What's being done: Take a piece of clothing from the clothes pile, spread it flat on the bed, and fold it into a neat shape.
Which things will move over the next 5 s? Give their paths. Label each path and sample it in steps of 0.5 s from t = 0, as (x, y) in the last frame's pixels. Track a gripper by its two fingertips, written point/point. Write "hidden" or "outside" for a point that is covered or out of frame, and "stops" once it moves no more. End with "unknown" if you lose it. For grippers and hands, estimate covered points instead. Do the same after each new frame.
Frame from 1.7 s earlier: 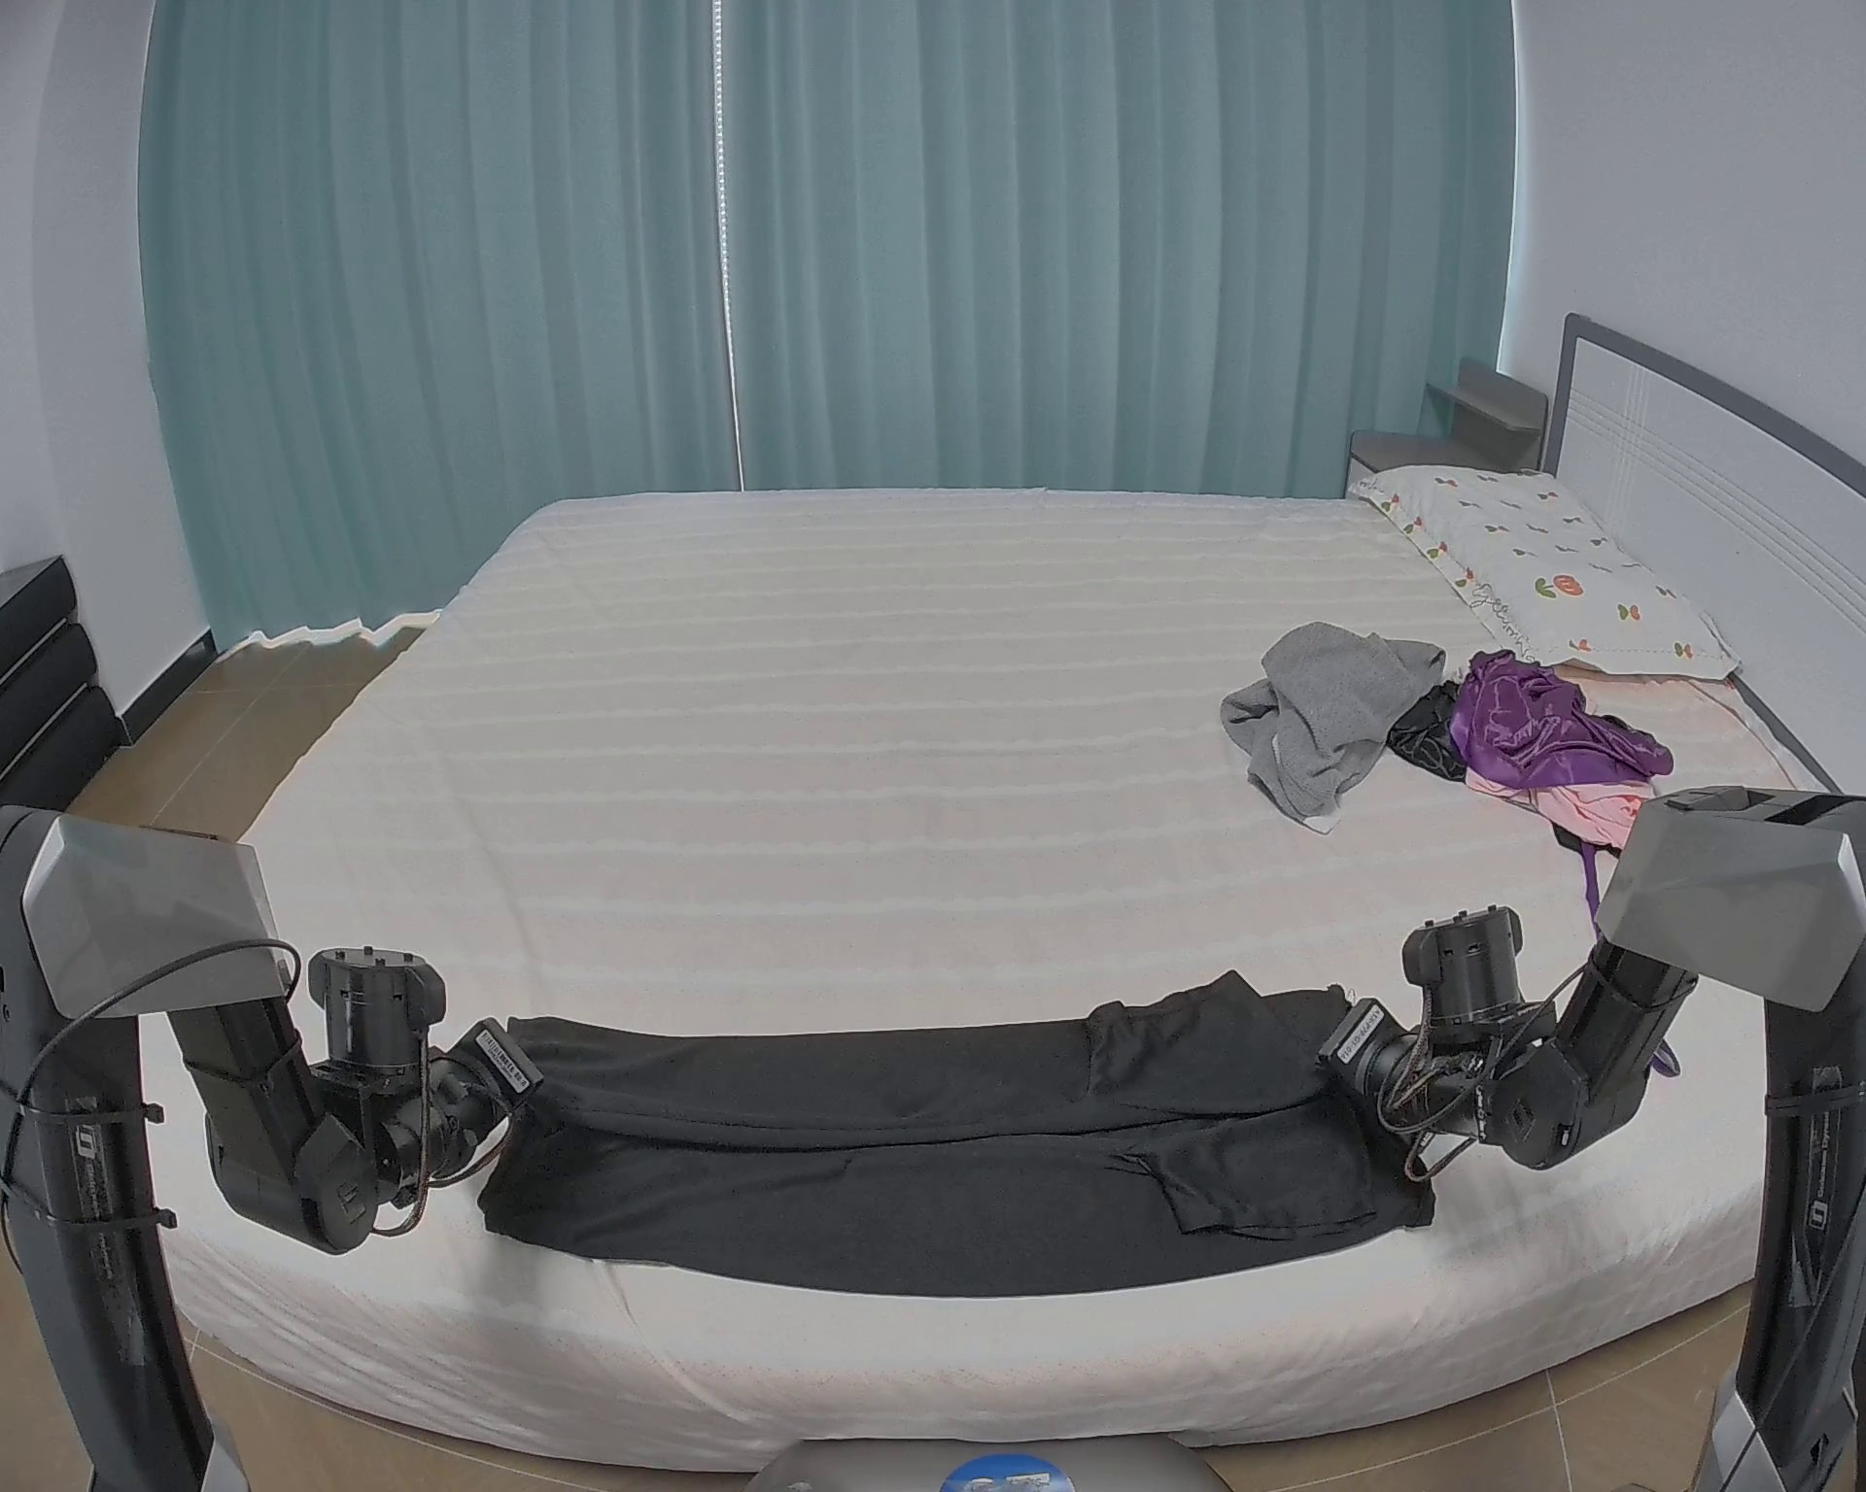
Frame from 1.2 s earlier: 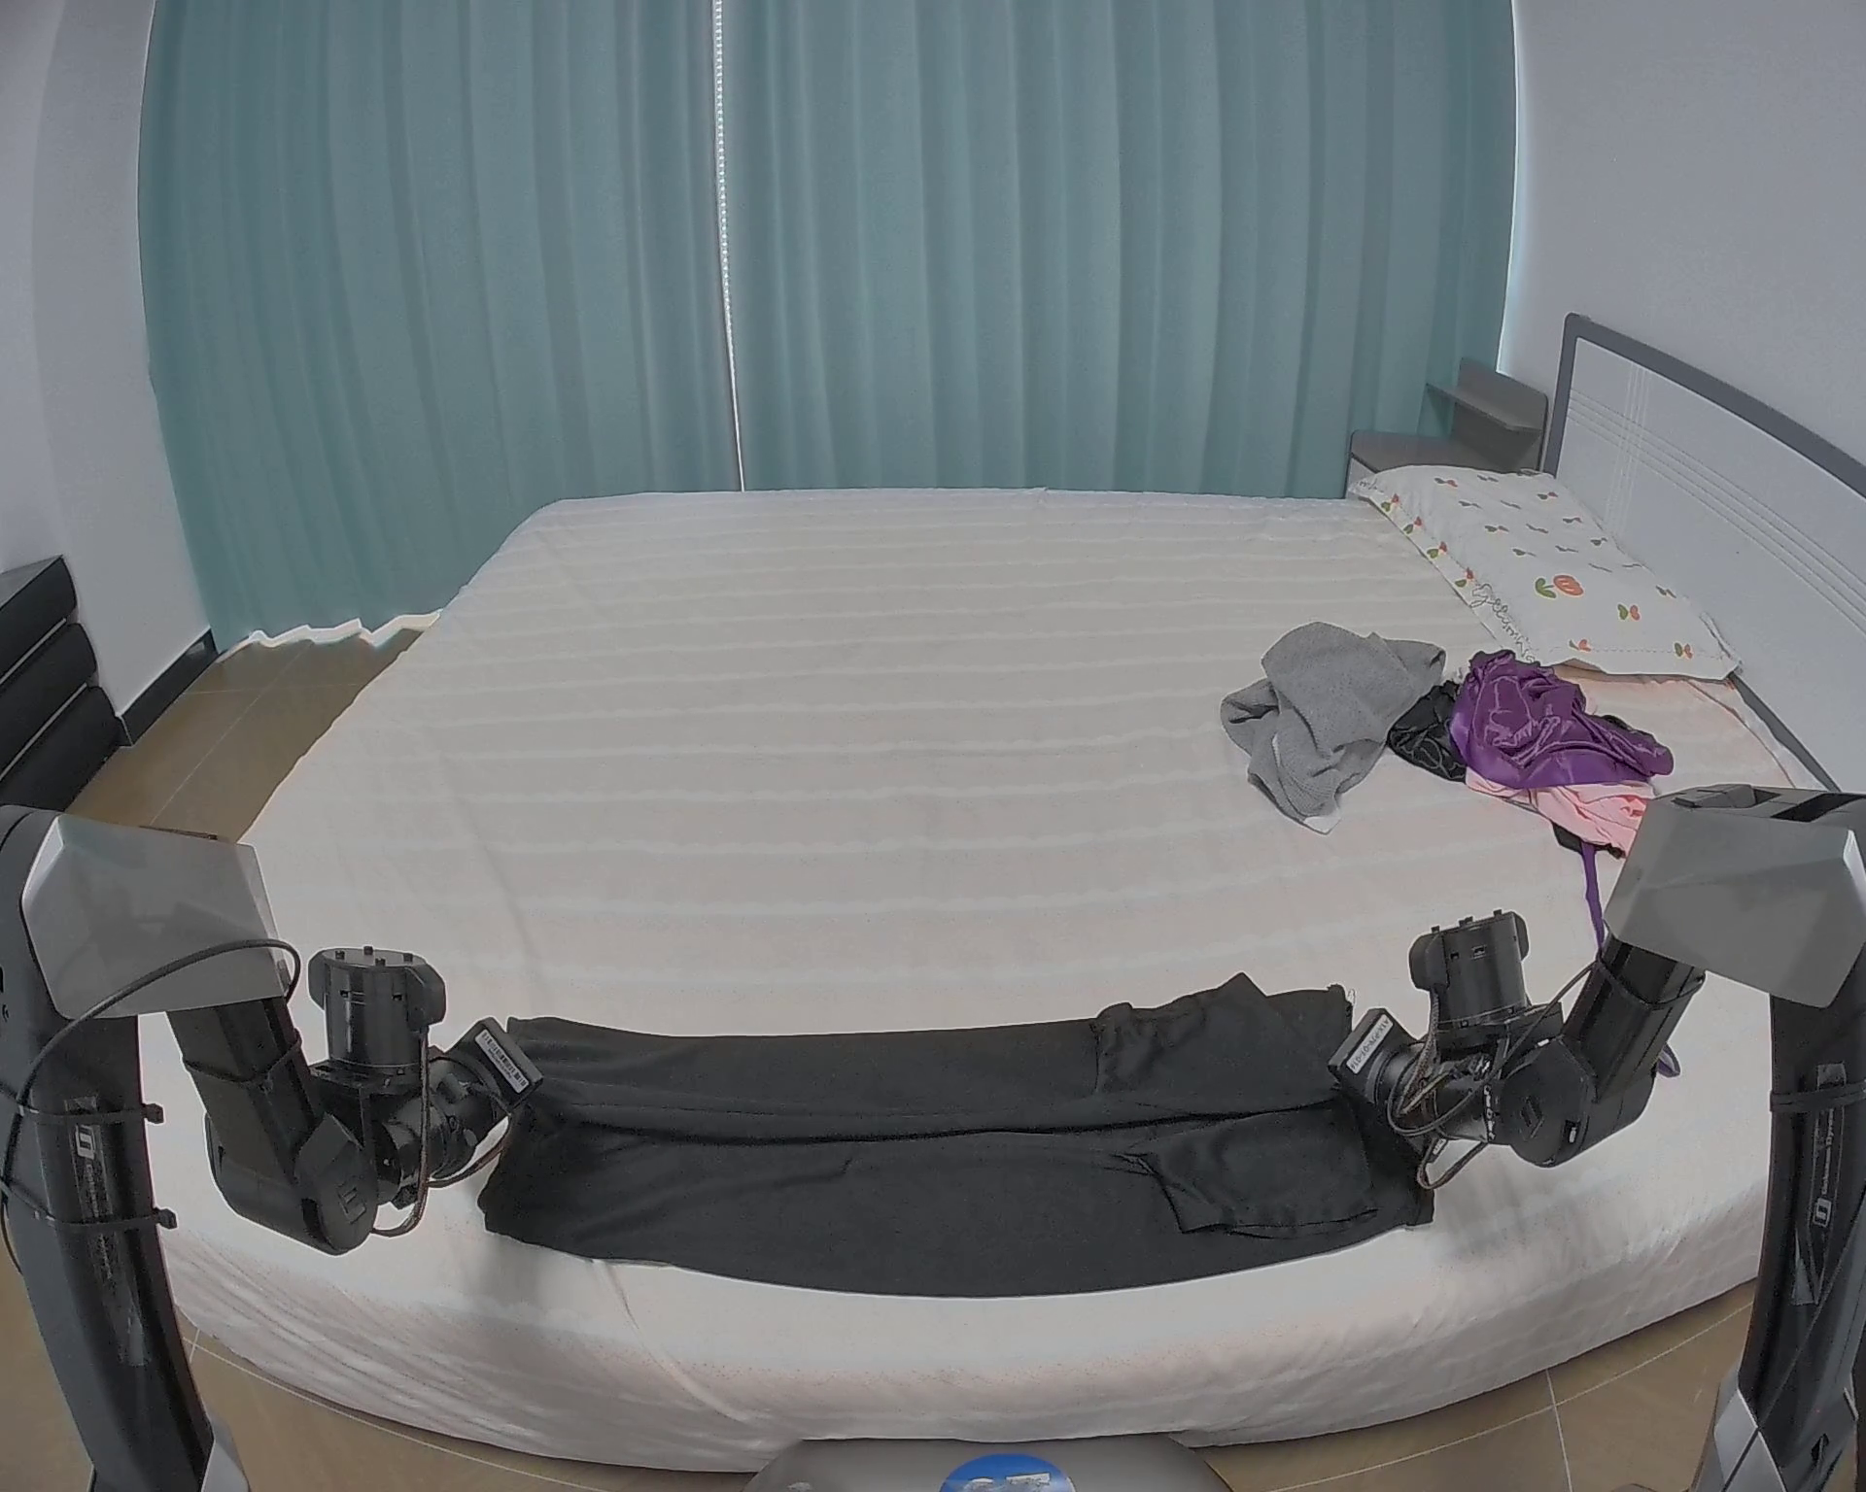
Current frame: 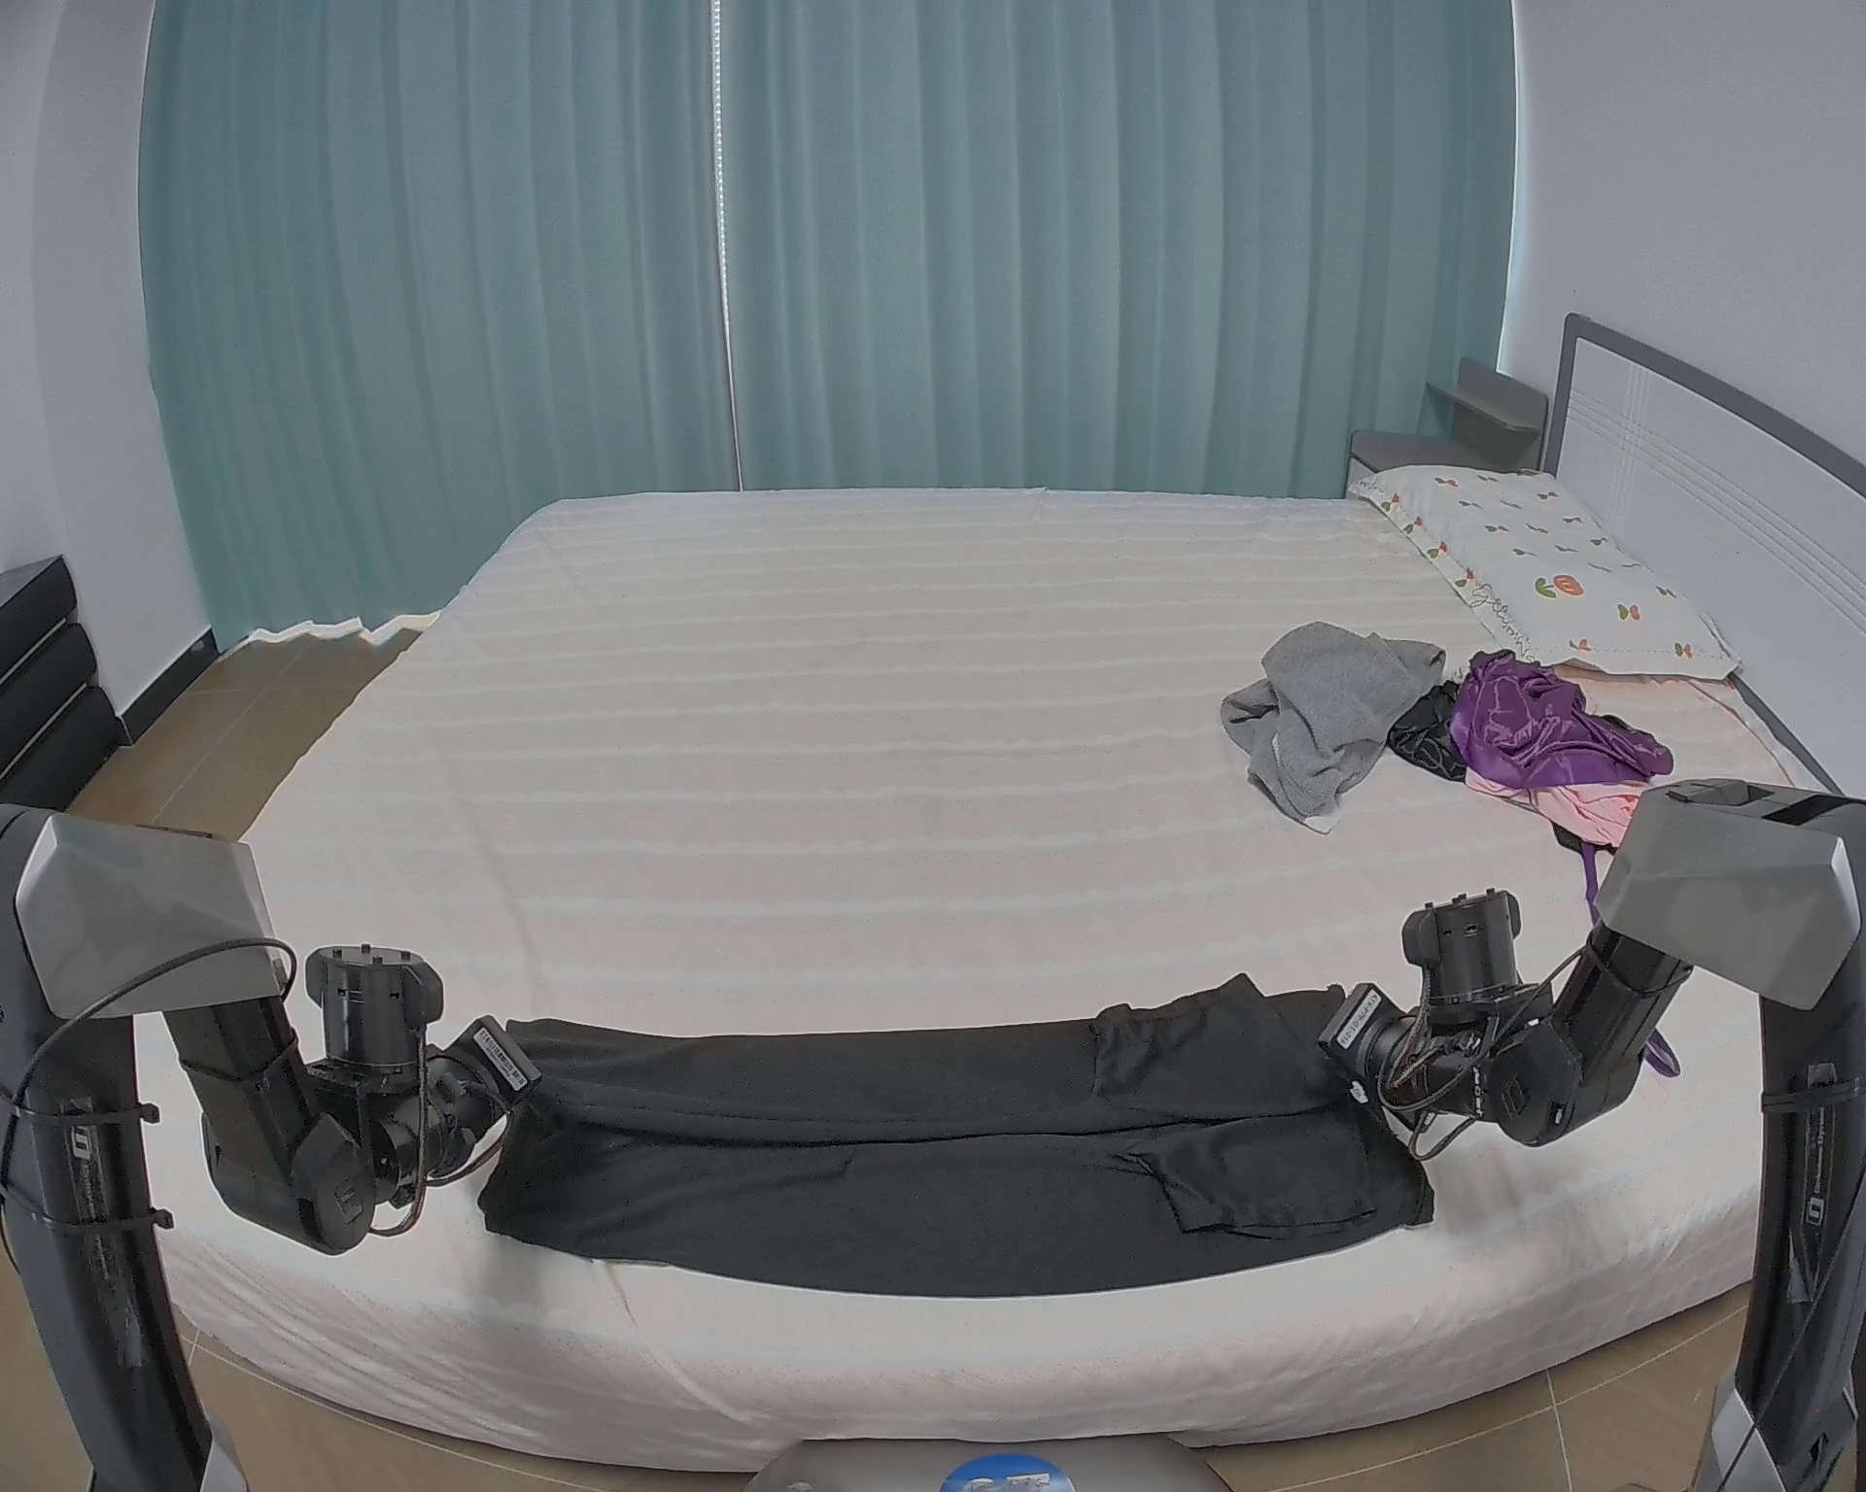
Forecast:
black T-shirt: (965, 1145) (965, 1145) (965, 1145) (965, 1145) (965, 1145) (965, 1145) (965, 1145) (965, 1145) (964, 1143) (956, 1124) (948, 1104)
robot's left gripper: (508, 1072)/(513, 1067) (507, 1050)/(512, 1045) (505, 1055)/(510, 1050) (506, 1056)/(511, 1051) (504, 1051)/(509, 1047) (503, 1049)/(508, 1044) (504, 1050)/(509, 1046) (504, 1051)/(509, 1046) (504, 1051)/(509, 1046) (500, 1036)/(505, 1031) (509, 930)/(514, 925)
robot's right gripper: (1334, 1052)/(1338, 1056) (1341, 1035)/(1351, 1044) (1296, 1044)/(1374, 1108) (1331, 1080)/(1336, 1083) (1334, 1039)/(1339, 1042) (1321, 1040)/(1354, 1063) (1273, 999)/(1358, 1085) (1243, 1016)/(1328, 1101) (1280, 1068)/(1284, 1072) (1291, 1027)/(1296, 1032) (1301, 917)/(1305, 922)

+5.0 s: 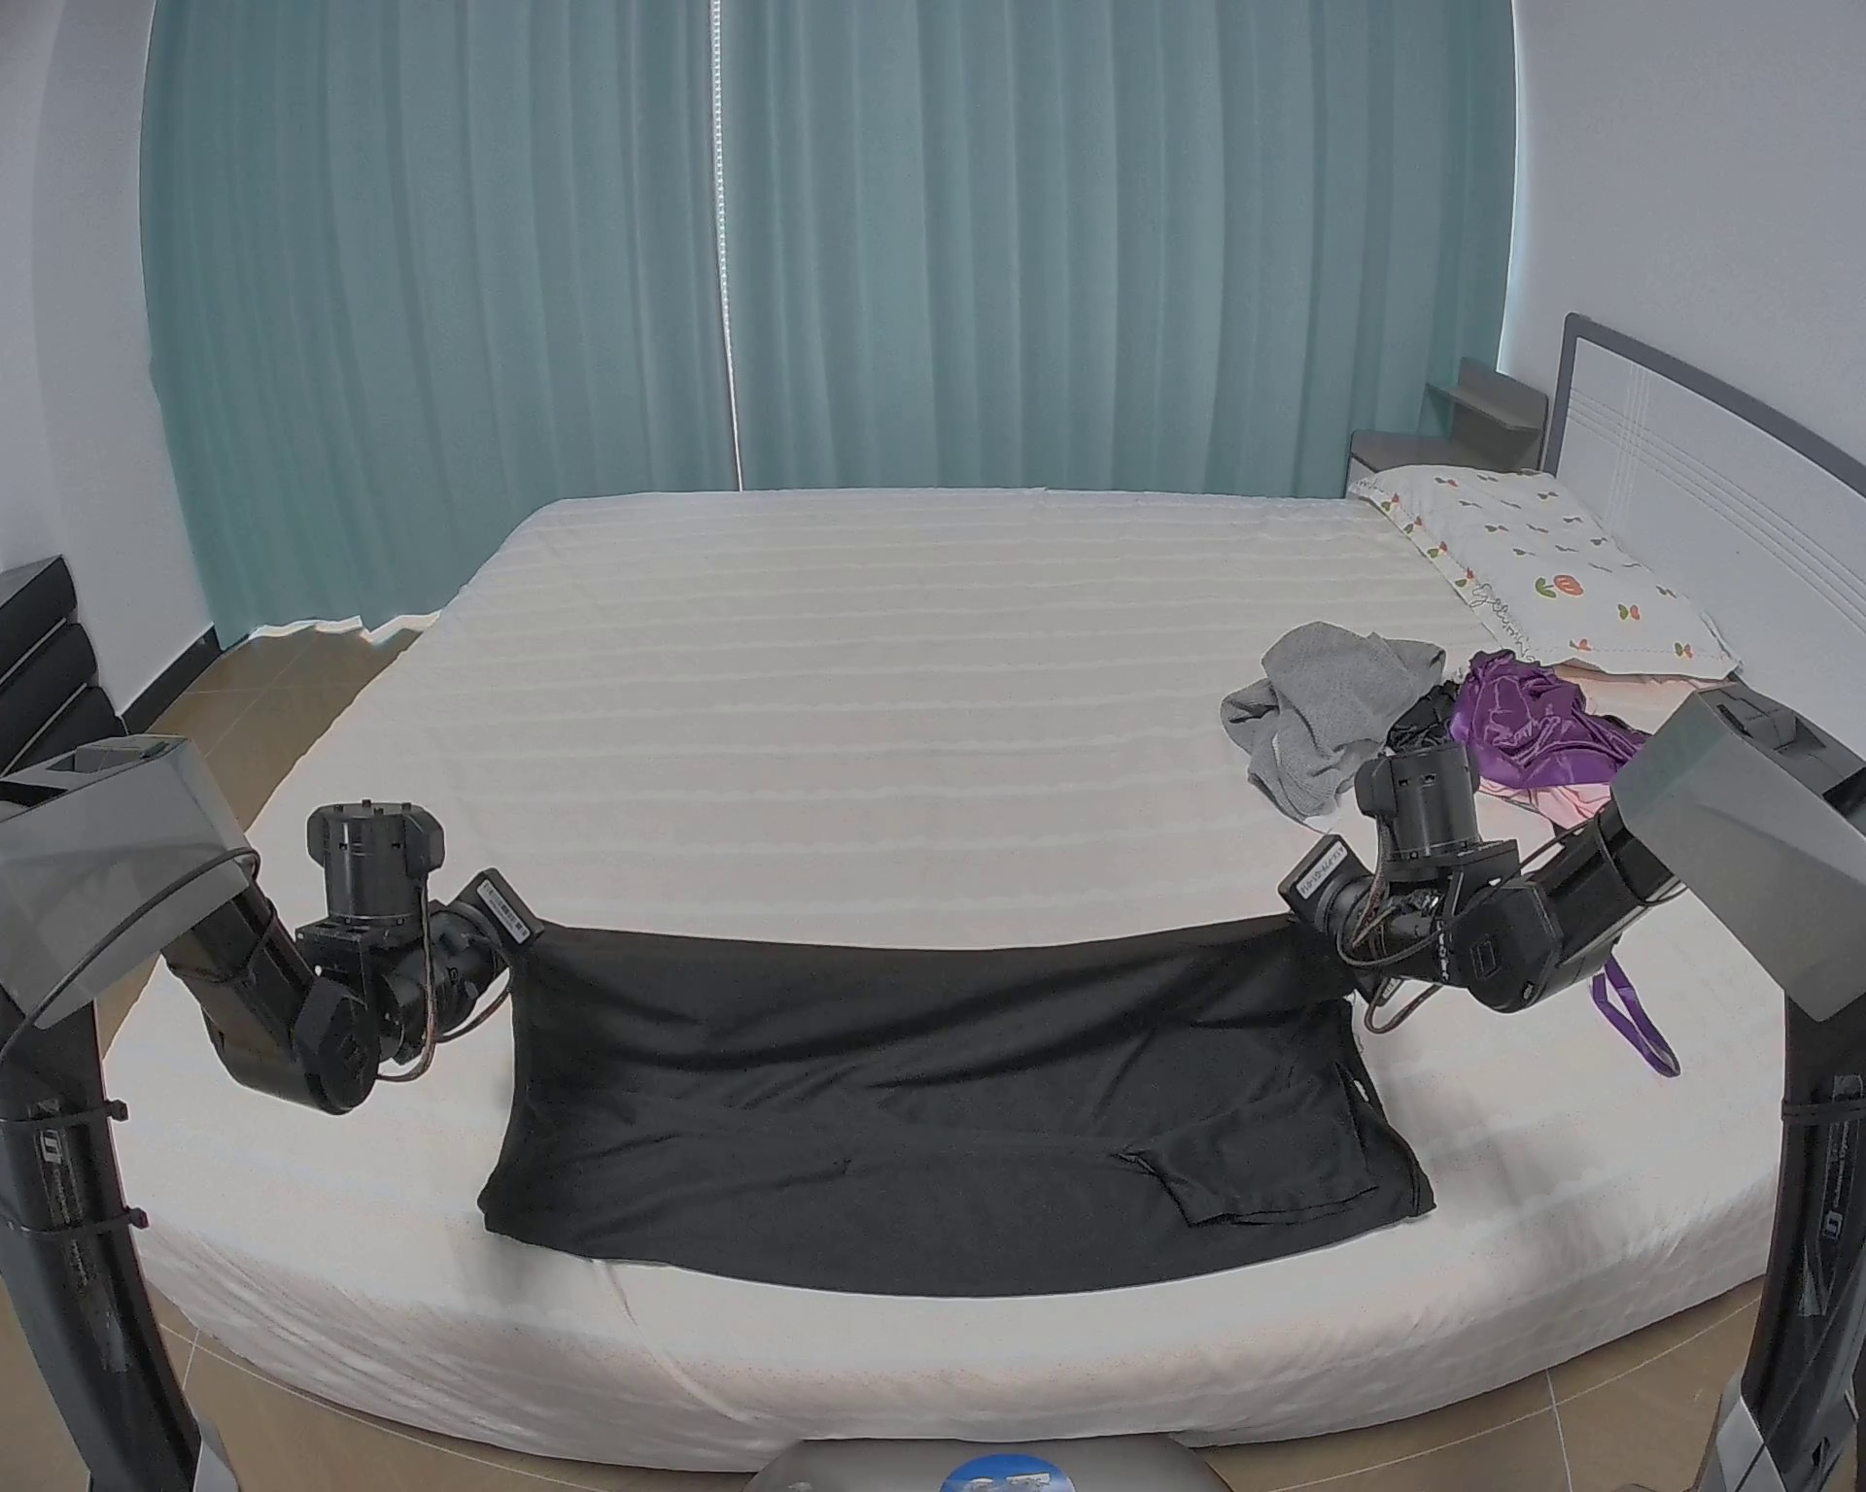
black T-shirt: (948, 1104) (945, 1092) (949, 1120) (960, 1142) stops
robot's left gripper: (509, 930)/(514, 925) (511, 906)/(516, 901) (492, 970)/(497, 966) (488, 1067)/(494, 1063) (469, 1118)/(541, 1069) (469, 1025)/(554, 952) (511, 1034)/(571, 994) (513, 995)/(518, 992) (510, 1002)/(518, 994) (505, 1043)/(579, 970) (511, 1067)/(596, 1014)
robot's right gripper: (1301, 917)/(1305, 922) (1286, 877)/(1290, 882) (1296, 954)/(1300, 959) (1298, 1049)/(1303, 1053) (1264, 1046)/(1336, 1098) (1288, 963)/(1369, 1045) (1301, 980)/(1370, 1065) stops

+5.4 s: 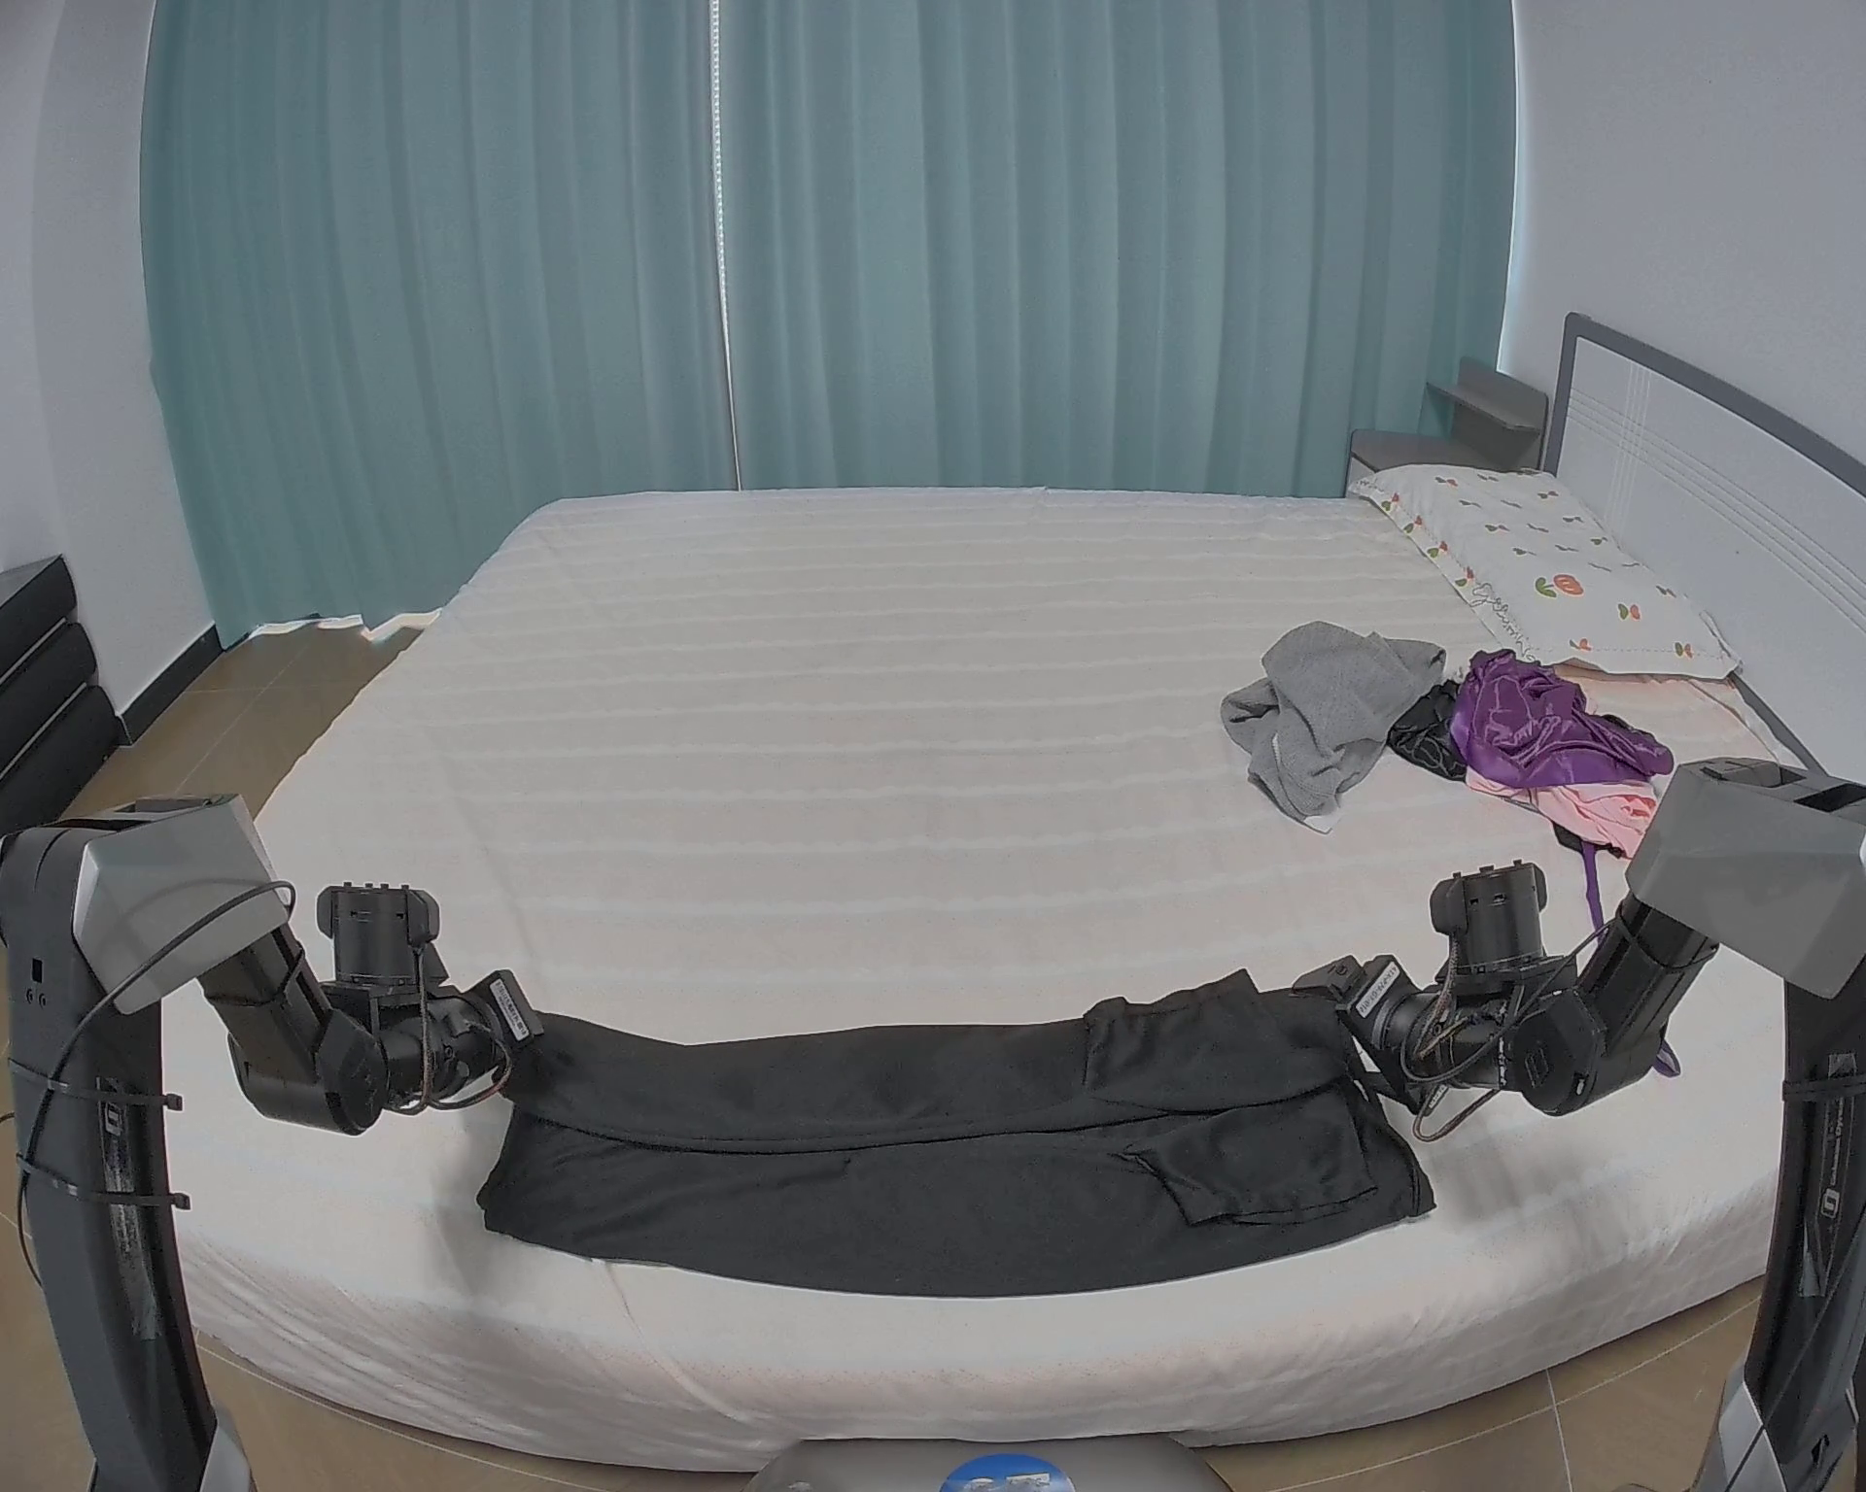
black T-shirt: (959, 1145) (956, 1142) (956, 1142) (956, 1142) (956, 1142) (958, 1142) (959, 1132) (957, 1115) (956, 1100) stops
robot's left gripper: (527, 1027)/(533, 1024) (522, 999)/(527, 995) (508, 1016)/(538, 991) (476, 1043)/(548, 970) (466, 1043)/(537, 968) (465, 1046)/(537, 972) (456, 1055)/(528, 978) (448, 1121)/(519, 1035) (464, 1163)/(545, 1088) (468, 1177)/(556, 1106) (501, 1157)/(515, 1148)
robot's right gripper: (1300, 991)/(1367, 1078) (1299, 991)/(1366, 1078) (1304, 989)/(1372, 1075) (1295, 1007)/(1373, 1078) (1309, 1046)/(1332, 1063) (1336, 1063)/(1341, 1067) (1312, 1024)/(1387, 1090) (1340, 1015)/(1401, 1110) (1345, 1039)/(1403, 1137) stops

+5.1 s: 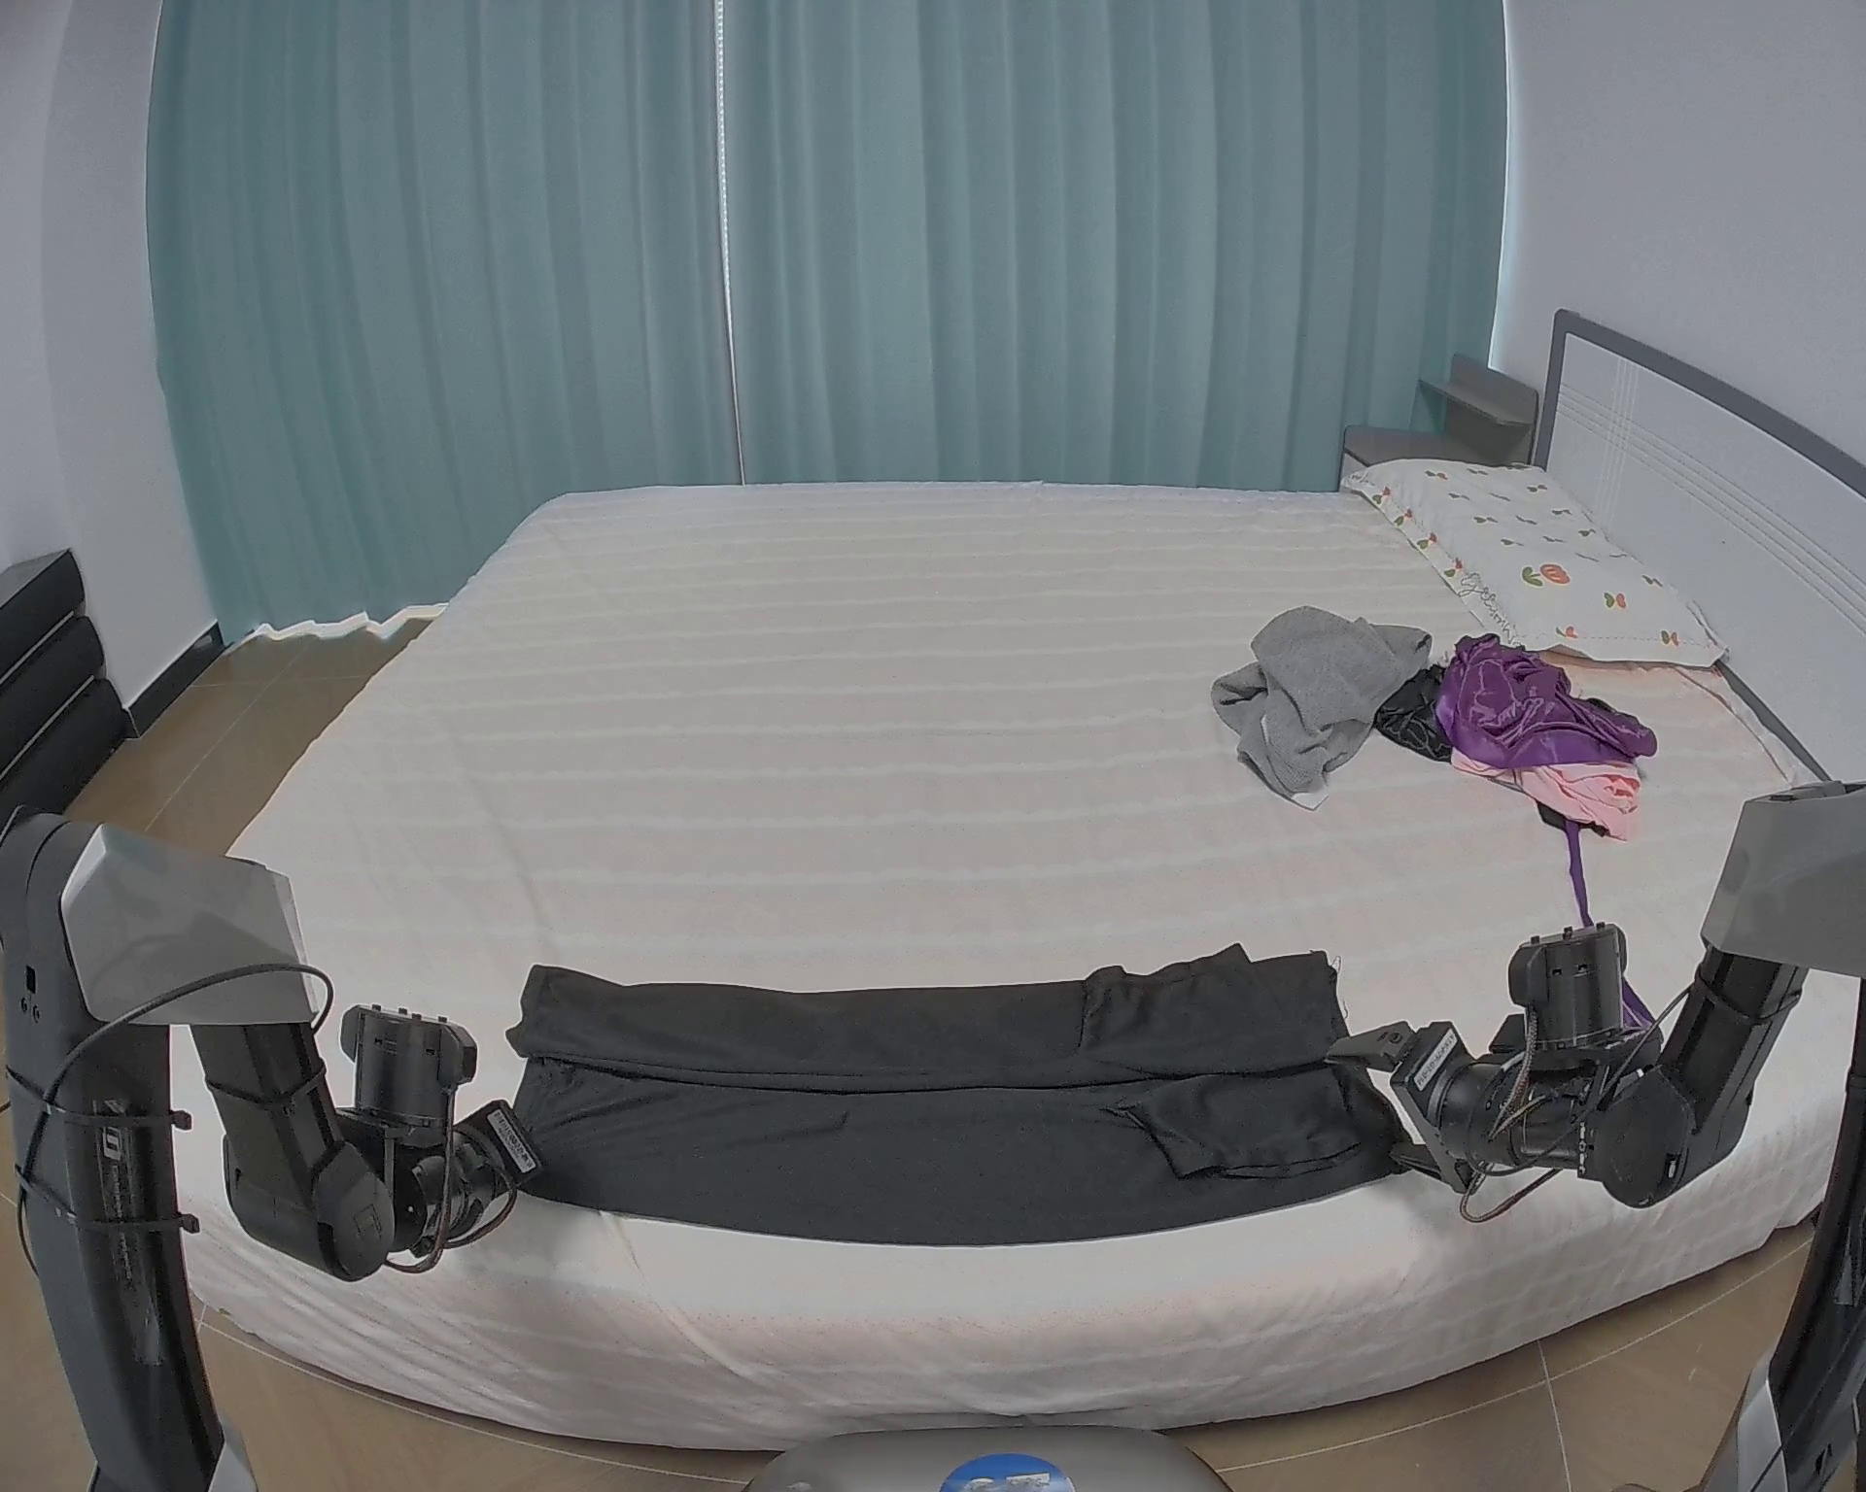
black T-shirt: (956, 1099) (954, 1101) (953, 1102) (953, 1102) (953, 1102) (955, 1118) (956, 1138) (956, 1142) (956, 1142) (956, 1140) (955, 1122)
robot's left gripper: (495, 1158)/(501, 1155) (485, 1166)/(490, 1162) (446, 1187)/(527, 1132) (439, 1138)/(522, 1062) (441, 1100)/(509, 1012) (460, 1074)/(533, 995) (485, 1073)/(576, 1029) (504, 1089)/(599, 1059) (553, 1097)/(560, 1095) (546, 1086)/(554, 1083) (550, 1068)/(557, 1065)

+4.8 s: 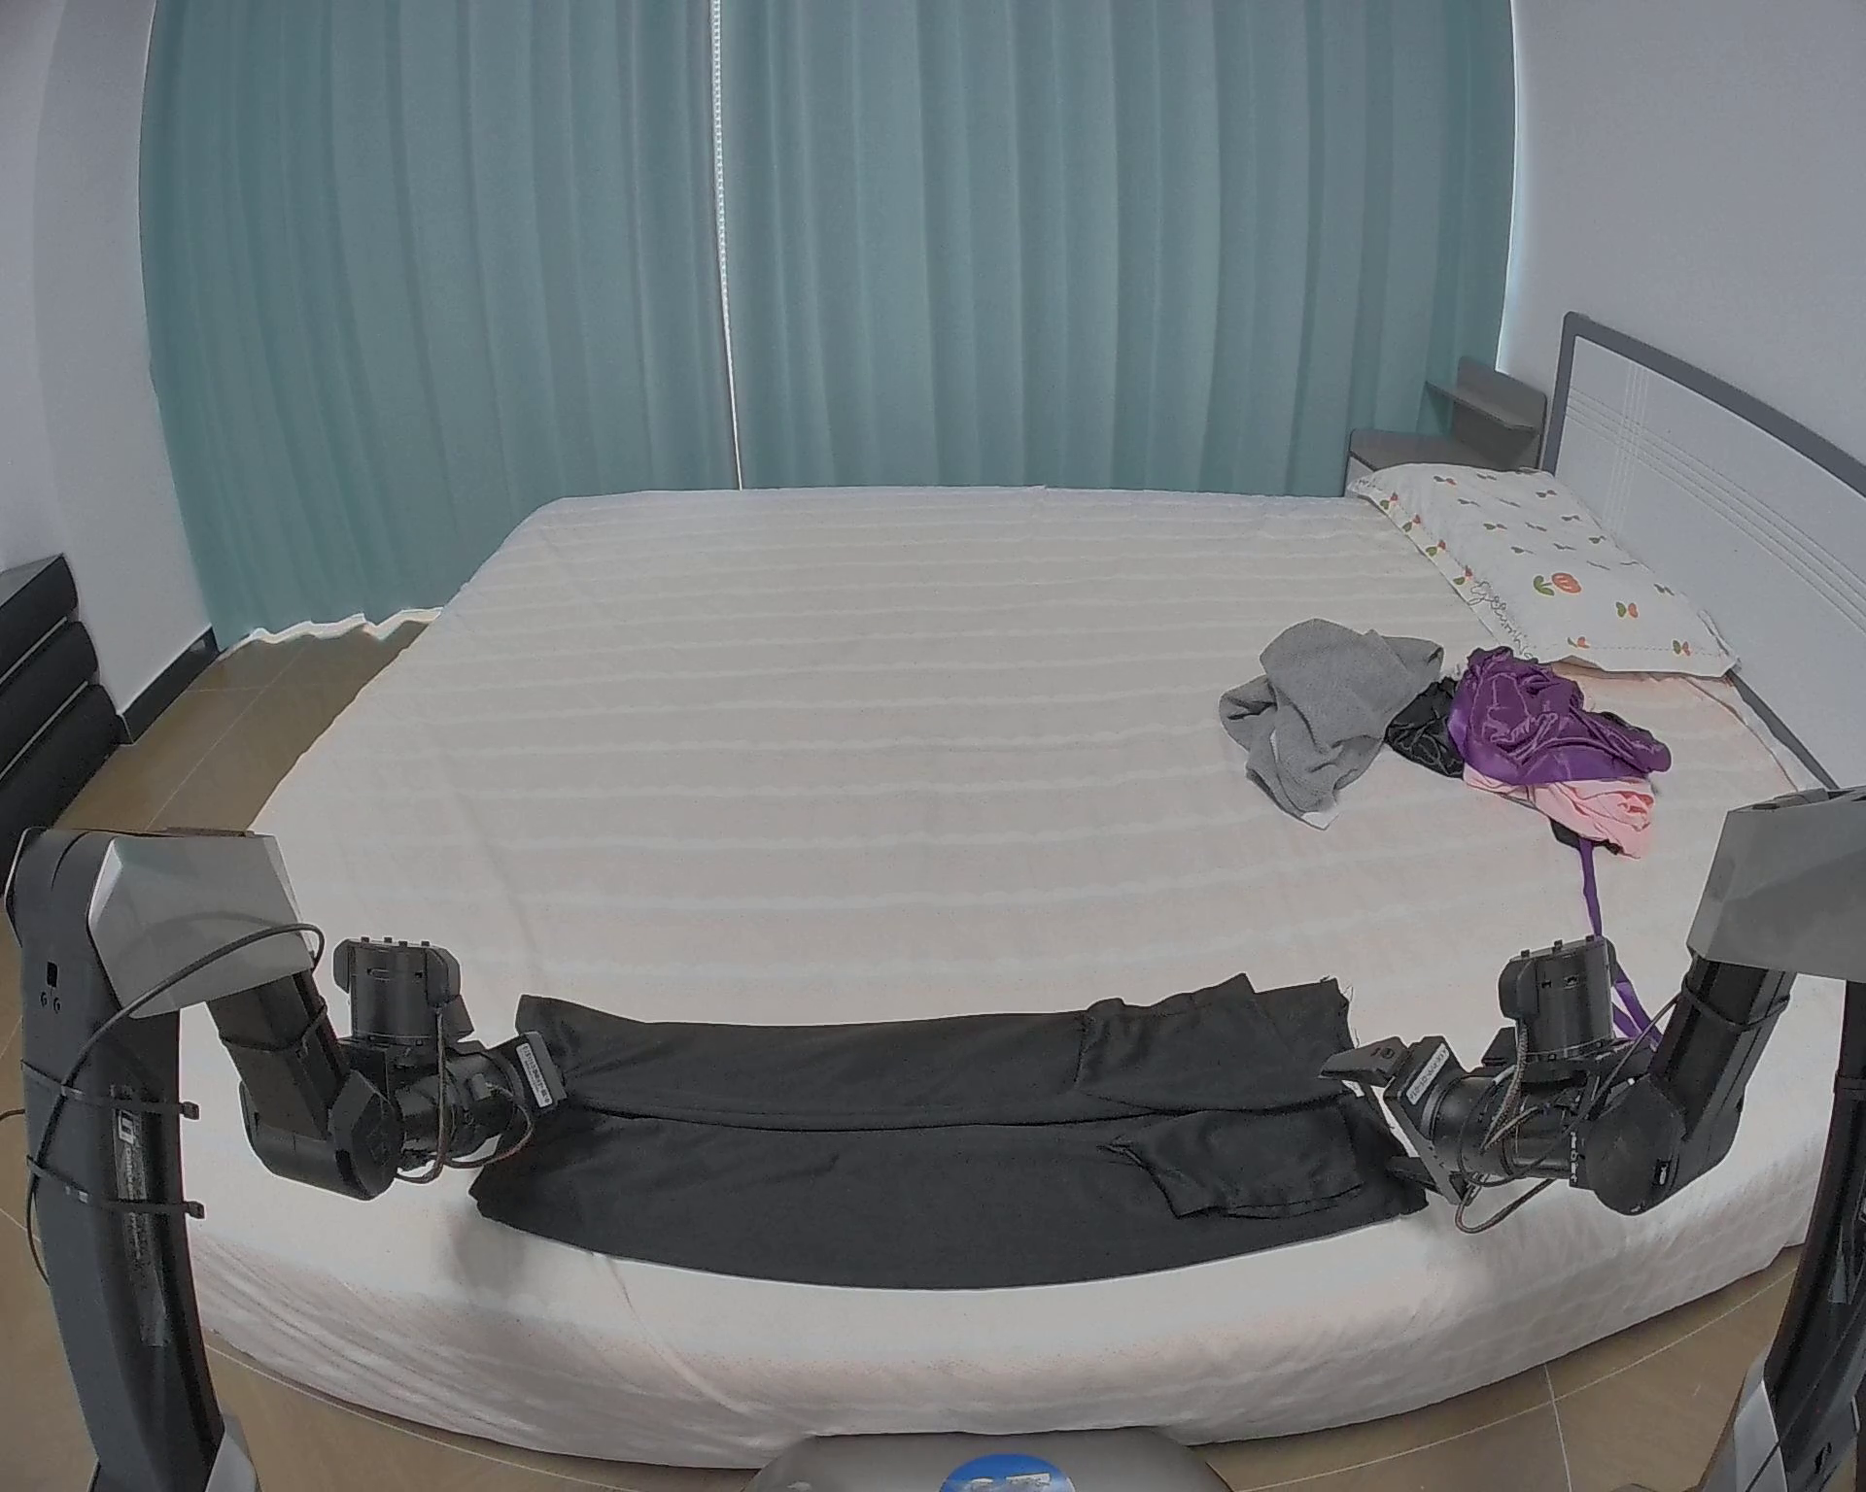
black T-shirt: (956, 1136) (953, 1102) (918, 1102) (847, 1098) (775, 1095) (699, 1090) (654, 1097) (656, 1110) (656, 1110) (754, 1114) (852, 1118)
robot's left gripper: (547, 1080)/(555, 1077) (555, 1054)/(562, 1050) (555, 1033)/(562, 1029) (582, 1005)/(589, 1001) (634, 992)/(642, 988) (731, 977)/(740, 974) (768, 987)/(793, 979) (705, 1021)/(821, 968) (590, 1039)/(670, 940) (584, 1075)/(646, 963) (579, 1083)/(640, 971)

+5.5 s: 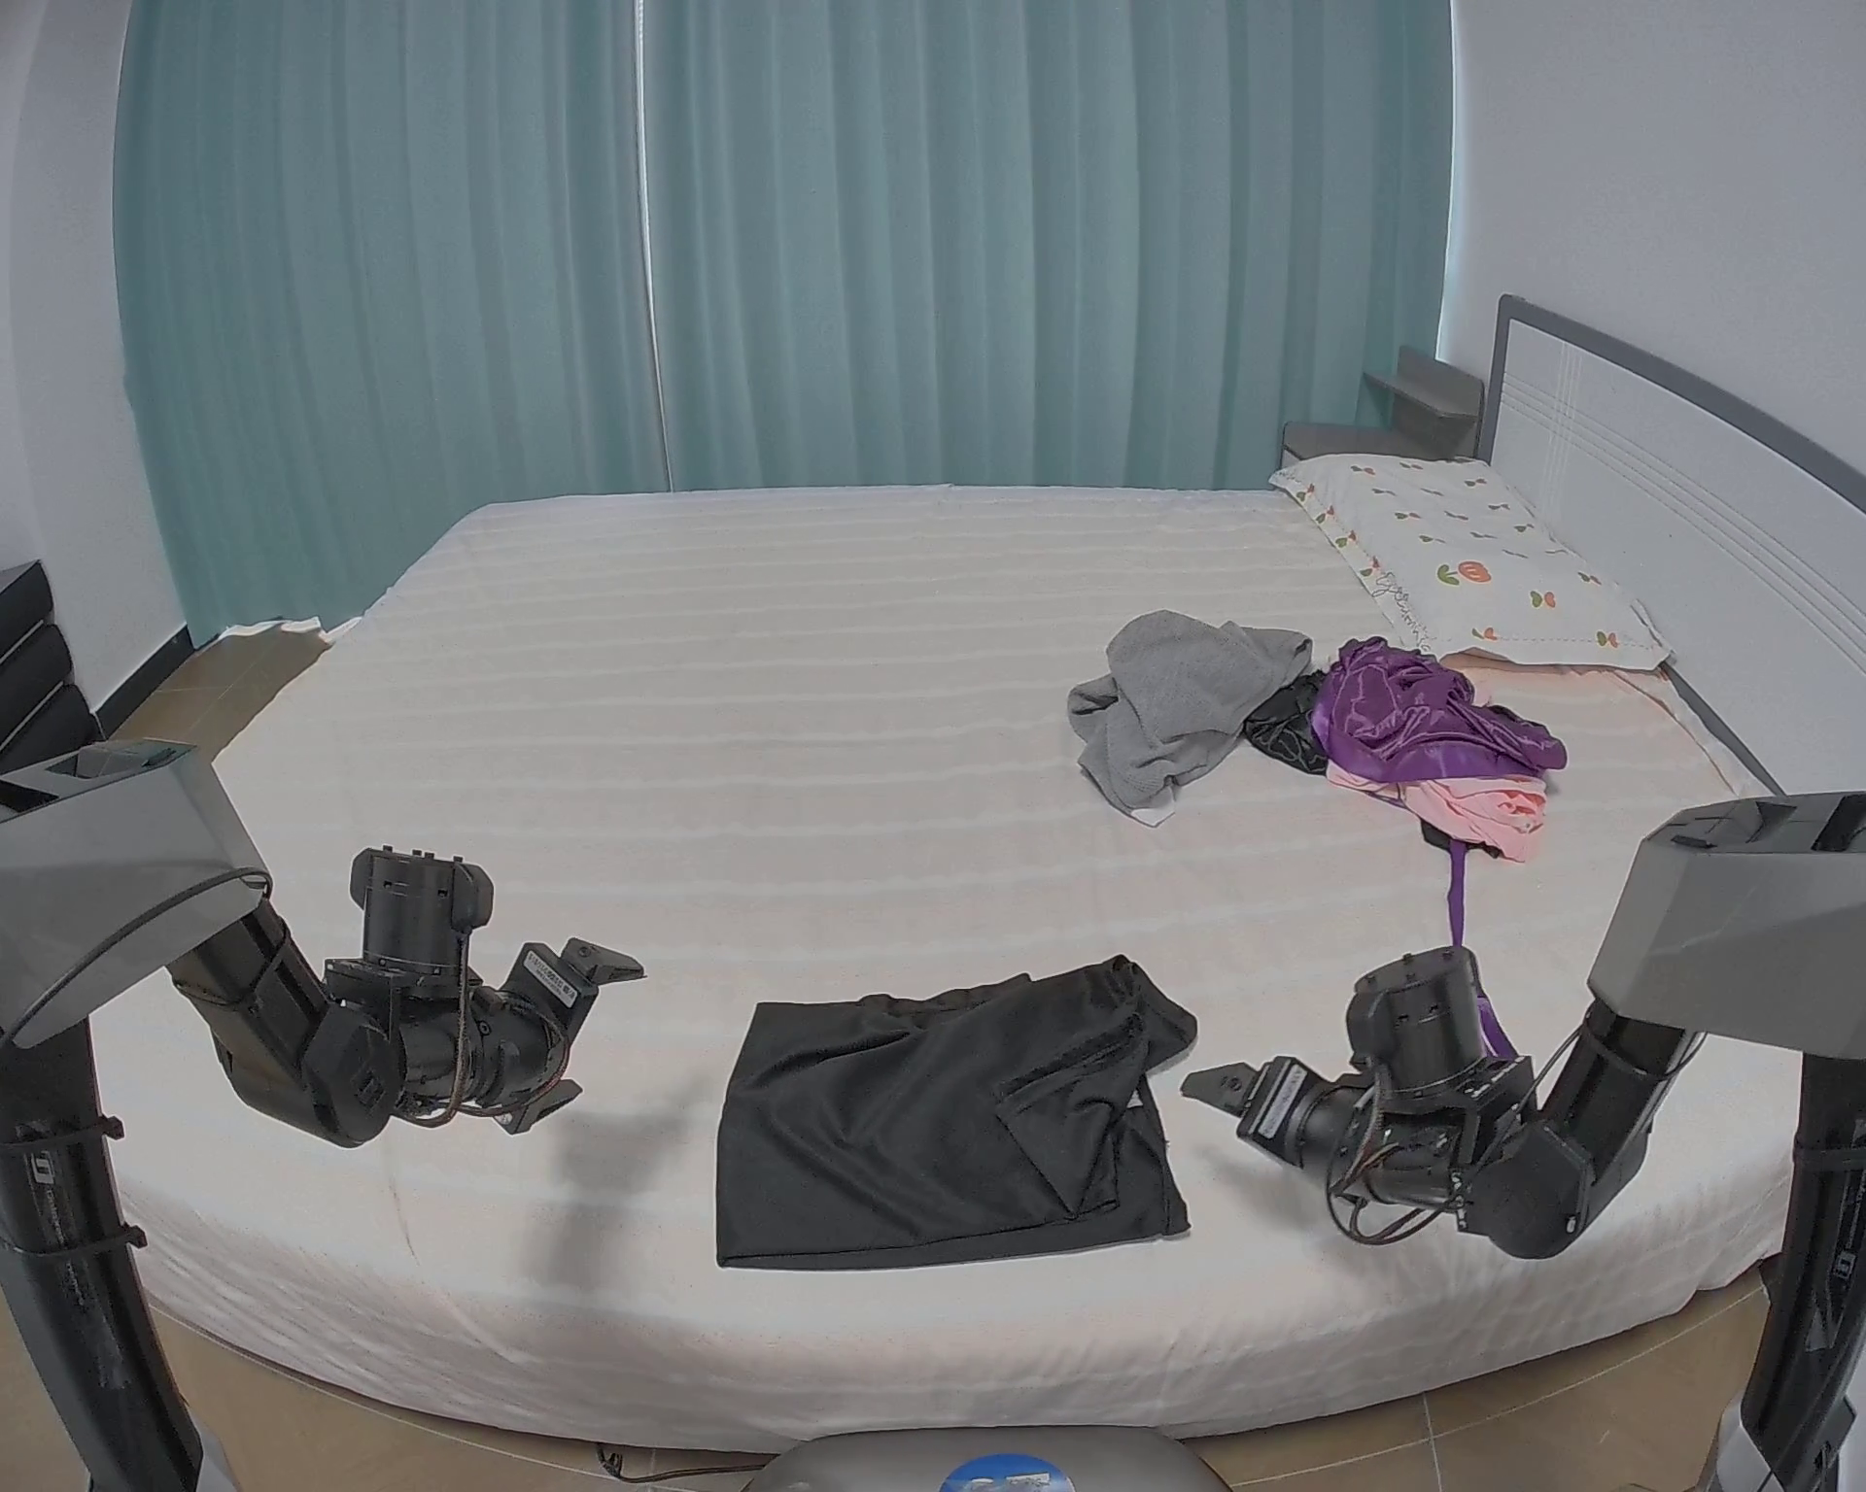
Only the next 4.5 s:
black T-shirt: (951, 1122) (972, 1134) (978, 1136) stops
robot's right gripper: (1192, 1088)/(1290, 1151) (1080, 1134)/(1211, 1153) (1034, 1147)/(1173, 1137) (1130, 1149)/(1266, 1136) (1202, 1109)/(1339, 1117) (1146, 1099)/(1272, 1127) (1238, 1153)/(1245, 1154) (1206, 1122)/(1321, 1147) (1168, 995)/(1279, 1042) (1114, 968)/(1217, 1018)

